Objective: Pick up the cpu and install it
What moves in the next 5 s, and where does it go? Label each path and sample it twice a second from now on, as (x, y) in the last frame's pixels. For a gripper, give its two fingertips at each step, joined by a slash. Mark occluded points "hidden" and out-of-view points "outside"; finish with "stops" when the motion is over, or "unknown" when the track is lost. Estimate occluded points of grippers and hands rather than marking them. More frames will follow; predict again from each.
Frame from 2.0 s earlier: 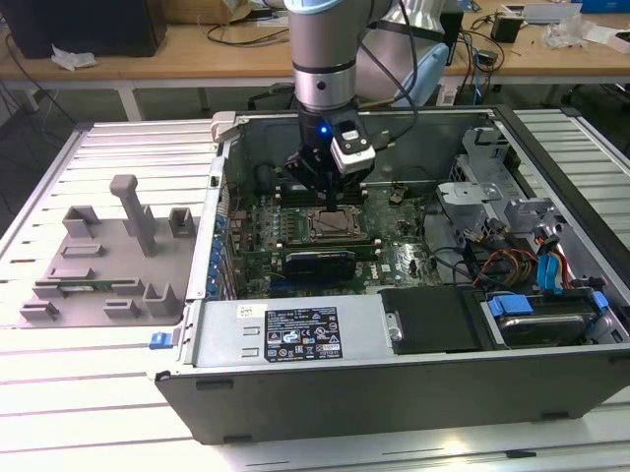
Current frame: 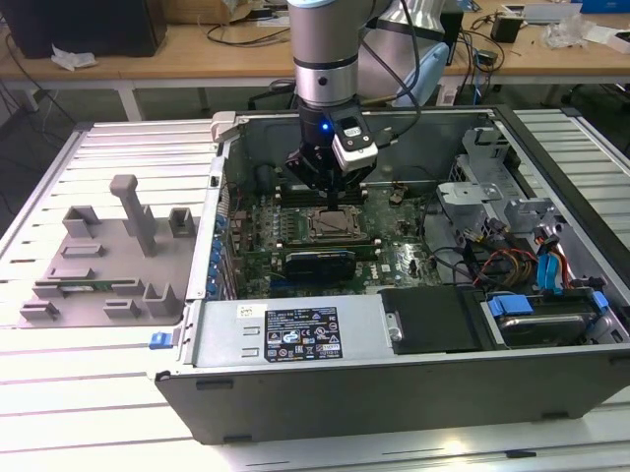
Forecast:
gripper: (335, 211)/(334, 211) (335, 211)/(334, 211) (335, 213)/(335, 213) (335, 216)/(335, 216) (336, 213)/(335, 213) (337, 217)/(337, 217) (338, 218)/(337, 218) (338, 222)/(338, 222) (339, 227)/(339, 227) stops

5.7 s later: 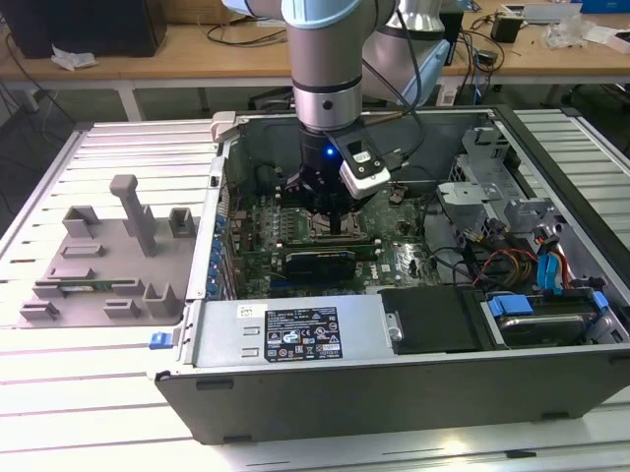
gripper: (337, 233)/(337, 234) (336, 234)/(336, 234) (333, 234)/(332, 234) (332, 235)/(331, 235) (328, 235)/(328, 235) (325, 236)/(325, 236) (320, 238)/(320, 238) stops

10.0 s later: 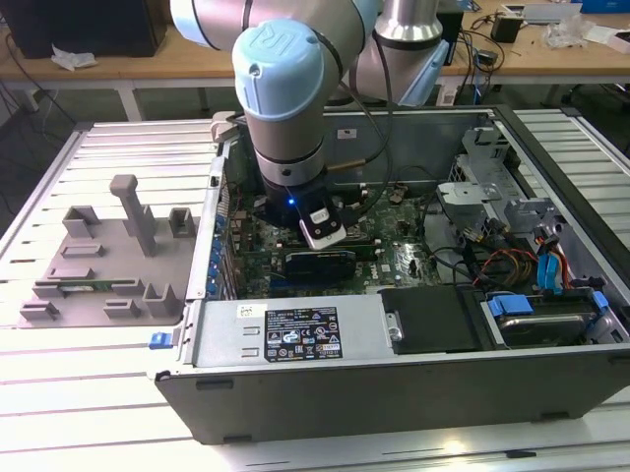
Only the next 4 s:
gripper: (305, 239)/(305, 239) (305, 235)/(305, 235) (305, 232)/(305, 232) (309, 234)/(309, 234) (327, 231)/(326, 231) (334, 227)/(333, 227) (334, 221)/(334, 221) stops

